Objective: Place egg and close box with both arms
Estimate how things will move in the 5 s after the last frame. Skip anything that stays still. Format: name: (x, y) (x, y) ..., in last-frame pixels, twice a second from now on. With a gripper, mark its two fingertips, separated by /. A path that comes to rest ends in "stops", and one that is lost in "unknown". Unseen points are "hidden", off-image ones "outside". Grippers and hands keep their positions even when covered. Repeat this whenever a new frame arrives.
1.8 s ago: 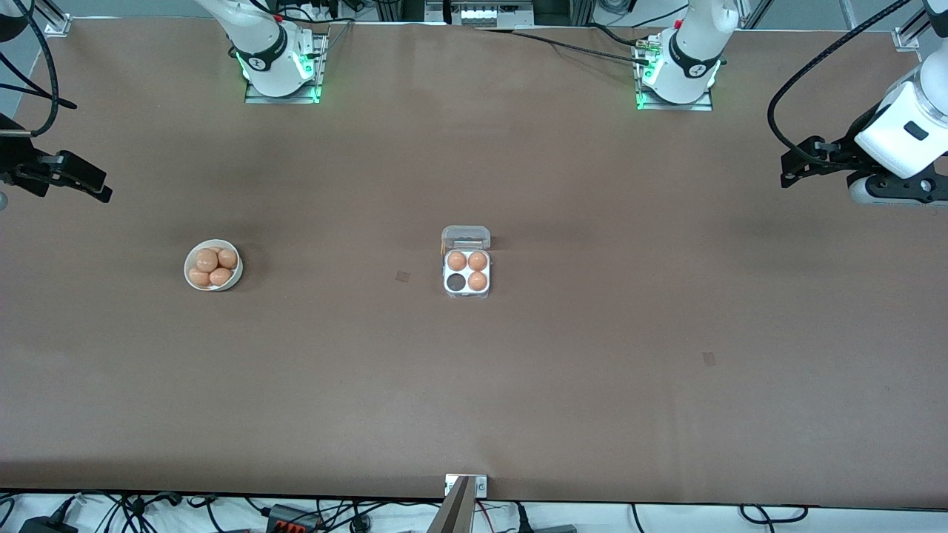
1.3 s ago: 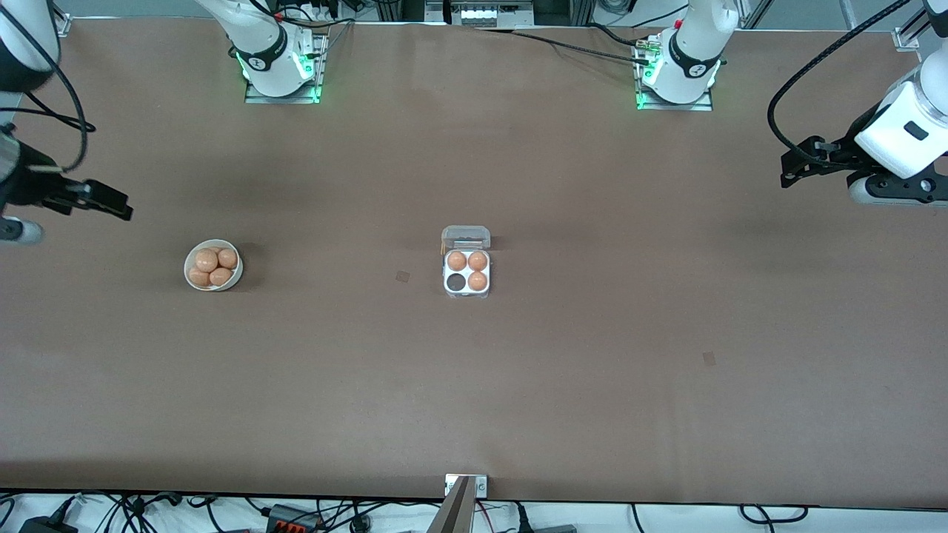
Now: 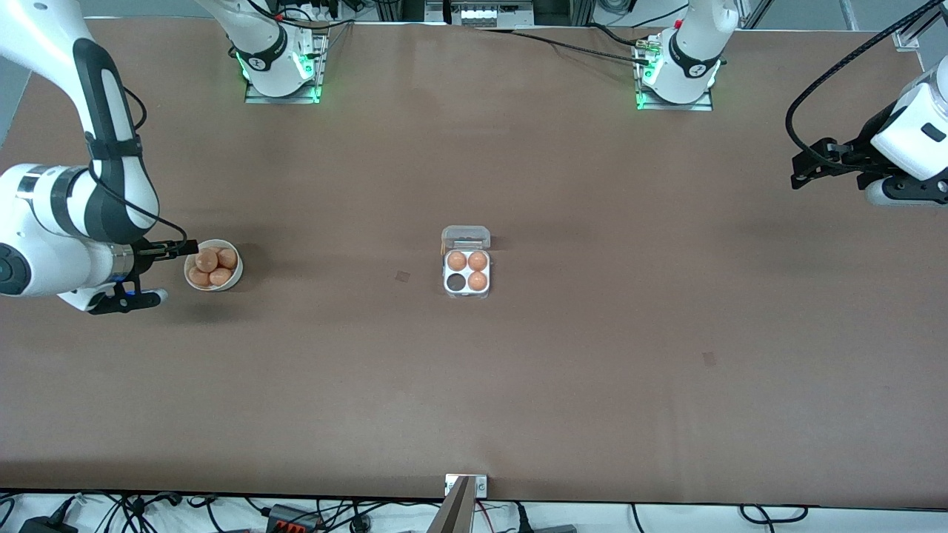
brown egg: (206, 261) (206, 261) (206, 261) (206, 261) (206, 261) (207, 262) (202, 266) (255, 270) (336, 273) (417, 276) (447, 278)
robot's right gripper: (151, 252)/(193, 247) (166, 257)/(206, 249) (180, 258)/(217, 250) (192, 257)/(218, 251) (193, 260)/(219, 254) (197, 259)/(216, 255) (189, 266)/(208, 262) (227, 293)/(247, 285) (338, 312)/(359, 305) (413, 301)/(433, 297) (433, 290)/(452, 287)

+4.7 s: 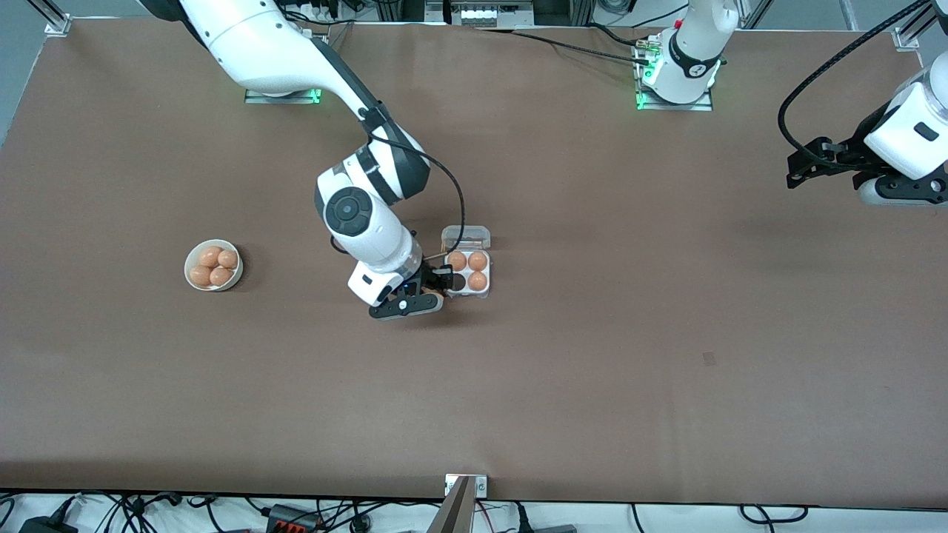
robot's left gripper: (792, 183)/(853, 184) (791, 182)/(853, 184) (790, 182)/(851, 184) (789, 182)/(851, 184) (784, 176)/(845, 178) (779, 172)/(839, 174) (776, 181)/(816, 183) (790, 187)/(790, 188) (691, 186)/(692, 186) (575, 174)/(576, 175) (522, 188)/(522, 188)
robot's right gripper: (422, 297)/(442, 293) (437, 286)/(456, 283) (445, 279)/(465, 276) (438, 279)/(471, 275) (393, 277)/(436, 275) (276, 253)/(329, 257) (166, 269)/(219, 280) (49, 256)/(103, 267) (27, 229)/(87, 239) (44, 203)/(101, 210) (53, 192)/(110, 198)

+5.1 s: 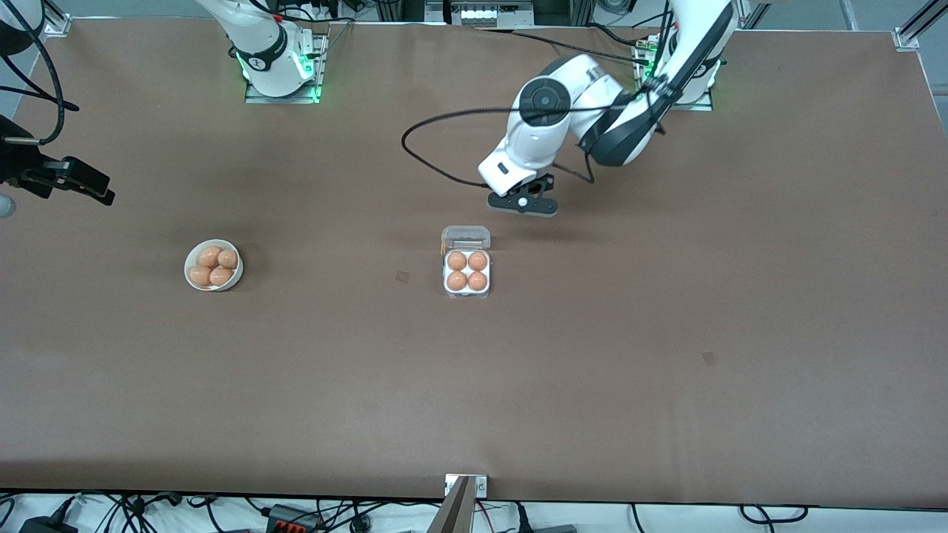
robot's left gripper: (515, 194)/(516, 194) (481, 208)/(482, 208) (475, 230)/(476, 230) (471, 259)/(472, 259) (518, 265)/(518, 265) (579, 236)/(581, 237) (681, 263)/(710, 269) (725, 225)/(784, 235) (782, 198)/(846, 199) (778, 177)/(837, 177) (774, 175)/(833, 180)
robot's right gripper: (51, 193)/(108, 200) (49, 194)/(106, 200) (48, 196)/(106, 202) (47, 192)/(105, 198) (49, 192)/(106, 198) (48, 192)/(106, 198) (47, 192)/(105, 197) (45, 191)/(105, 195) (48, 191)/(107, 194) (52, 184)/(111, 187) (48, 167)/(107, 170)

